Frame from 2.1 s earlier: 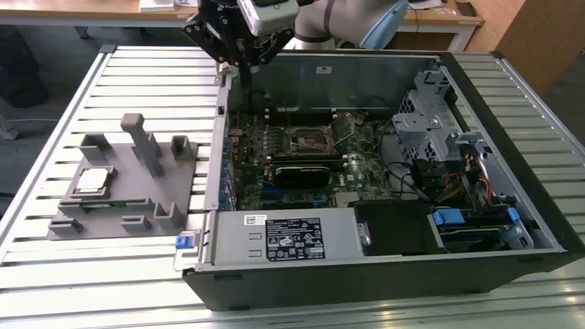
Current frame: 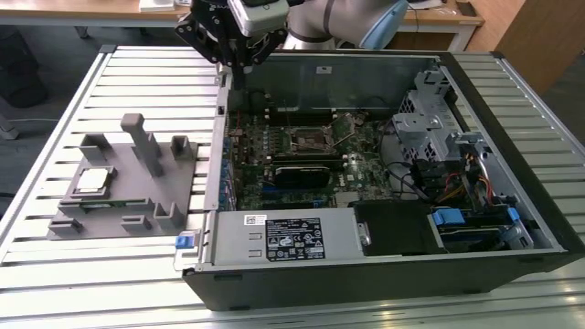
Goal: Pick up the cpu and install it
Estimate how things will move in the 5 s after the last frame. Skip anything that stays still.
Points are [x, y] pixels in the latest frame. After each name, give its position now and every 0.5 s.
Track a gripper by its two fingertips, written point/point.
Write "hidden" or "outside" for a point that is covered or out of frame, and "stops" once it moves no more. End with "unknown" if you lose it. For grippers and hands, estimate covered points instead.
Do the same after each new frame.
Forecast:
gripper: [242, 90]/[242, 90] [241, 90]/[241, 90] [241, 90]/[240, 90] [238, 90]/[238, 90] [235, 90]/[234, 90] [232, 90]/[232, 90] [230, 90]/[229, 90] [219, 91]/[218, 91] [217, 91]/[216, 91] stops

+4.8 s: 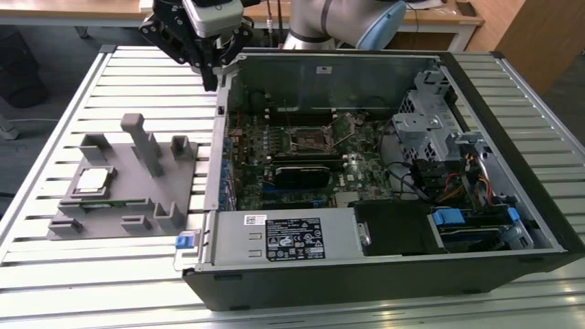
gripper: [214, 91]/[214, 91] [213, 91]/[212, 91] [211, 91]/[211, 91] [210, 91]/[210, 91] [209, 91]/[208, 91] [207, 91]/[207, 91] [203, 91]/[203, 91] [200, 92]/[200, 91] [197, 92]/[197, 92] [194, 92]/[193, 92] [191, 92]/[191, 92]

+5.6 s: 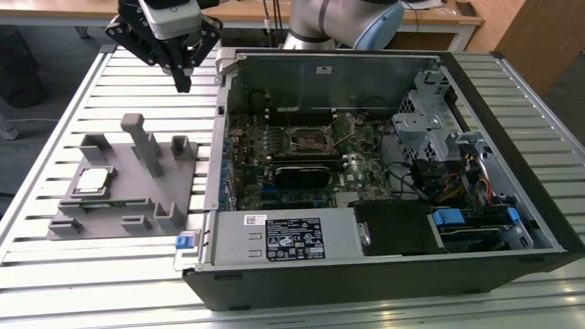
gripper: [188, 92]/[187, 92] [185, 92]/[185, 92] [183, 93]/[182, 93] [180, 93]/[180, 93] [178, 93]/[178, 93] [176, 93]/[176, 93] [175, 94]/[175, 94] [174, 94]/[173, 94] [173, 94]/[172, 94] [169, 94]/[169, 94] [156, 94]/[155, 94]

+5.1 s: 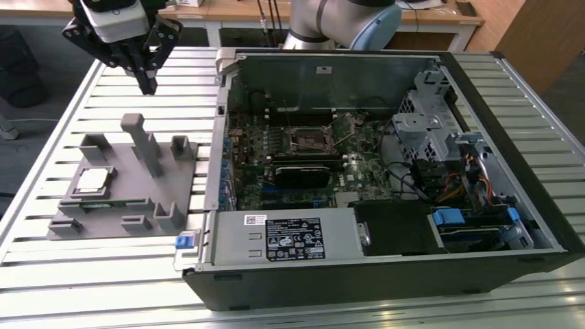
gripper: [153, 94]/[152, 94] [142, 94]/[142, 94] [127, 94]/[127, 94] [112, 95]/[111, 95] [99, 95]/[98, 95] [85, 96]/[85, 96] [74, 97]/[73, 97] [64, 97]/[64, 97] [57, 98]/[56, 98] [51, 98]/[51, 98] [50, 99]/[50, 99]

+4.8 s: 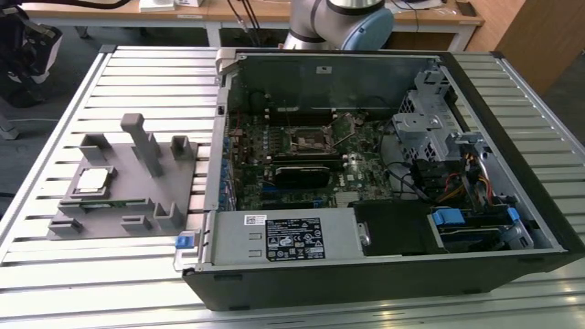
gripper: [51, 99]/[51, 99] [50, 101]/[50, 101] [51, 106]/[50, 106] [52, 112]/[52, 112] [55, 116]/[51, 116] [65, 122]/[43, 122] [71, 127]/[36, 127] [78, 130]/[32, 131] [79, 133]/[34, 134] [82, 137]/[37, 138] [83, 140]/[38, 141]

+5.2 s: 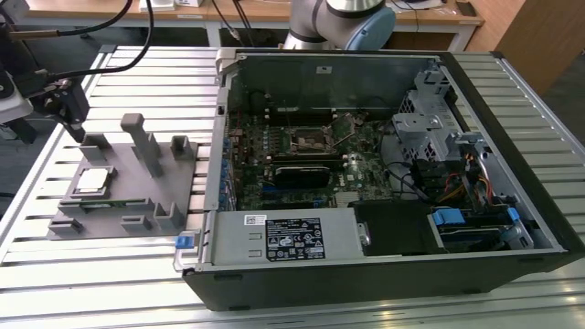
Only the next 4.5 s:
gripper: [83, 141]/[39, 142] [84, 143]/[41, 144] [85, 144]/[42, 145] [86, 145]/[43, 146] [87, 146]/[44, 147] [87, 147]/[44, 148] [88, 147]/[45, 148] stops

